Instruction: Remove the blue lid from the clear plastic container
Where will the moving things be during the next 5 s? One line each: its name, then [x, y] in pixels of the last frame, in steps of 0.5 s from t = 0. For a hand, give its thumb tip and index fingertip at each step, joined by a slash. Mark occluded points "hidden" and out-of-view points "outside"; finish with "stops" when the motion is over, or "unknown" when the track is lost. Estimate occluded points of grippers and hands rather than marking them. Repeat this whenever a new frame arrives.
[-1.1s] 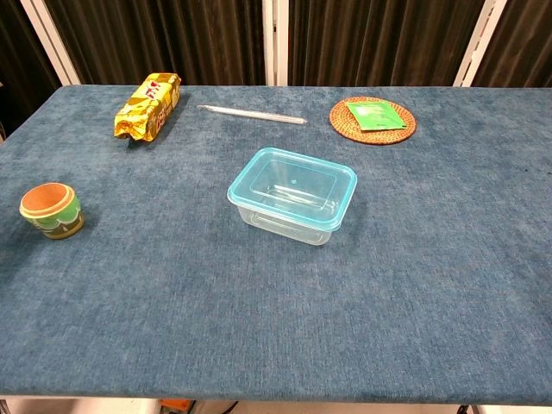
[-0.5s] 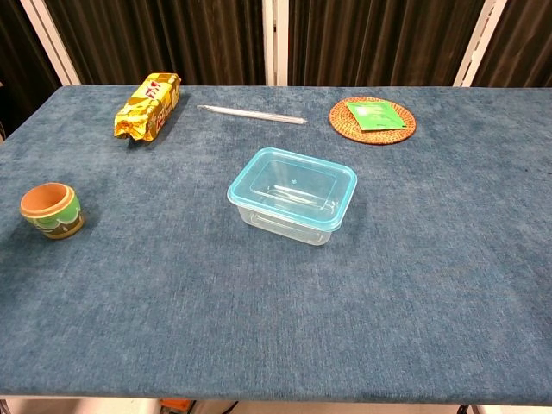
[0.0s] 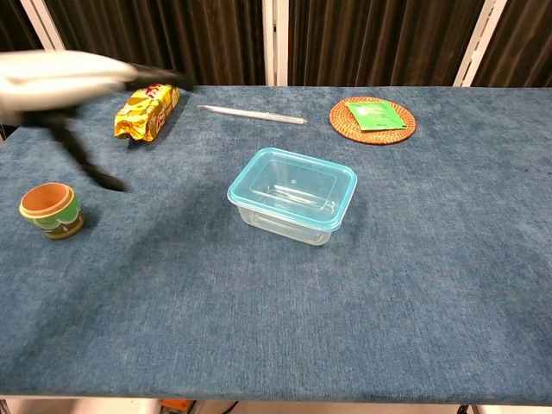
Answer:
blue translucent lid: [292, 187] [292, 187] [292, 187] [295, 181] [297, 180] [300, 180] [300, 180] [299, 177] [298, 174] [301, 165] [310, 151]
left robot hand: [123, 188]/[191, 87] [249, 214]/[323, 136] [272, 222]/[336, 152] [280, 216]/[331, 154] [285, 215]/[330, 157] [290, 215]/[329, 160] [290, 215]/[329, 160] [289, 213]/[328, 159] [288, 213]/[327, 156] [287, 213]/[334, 140] [278, 203]/[326, 124]
right robot hand: outside outside [550, 164]/[511, 49] [446, 193]/[394, 75] [387, 210]/[337, 93] [351, 221]/[305, 107] [346, 220]/[304, 103] [343, 214]/[306, 93] [342, 205]/[308, 82] [346, 184]/[323, 103] [355, 159]/[344, 147]

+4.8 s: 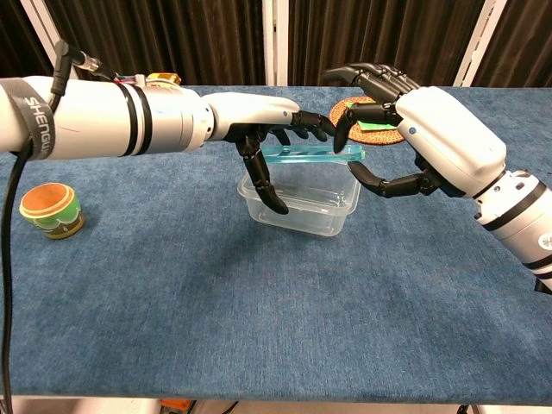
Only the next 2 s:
blue translucent lid: [305, 154] [317, 147] [367, 118] [431, 137] [432, 181]
left robot hand: [285, 212]/[336, 135] [267, 188]/[311, 107] [205, 165]/[244, 80] [96, 150]/[125, 58] [40, 159]/[64, 59]
right robot hand: [350, 164]/[337, 150] [363, 153]/[354, 141] [421, 112]/[411, 102] [484, 131]/[473, 102] [494, 181]/[478, 76]

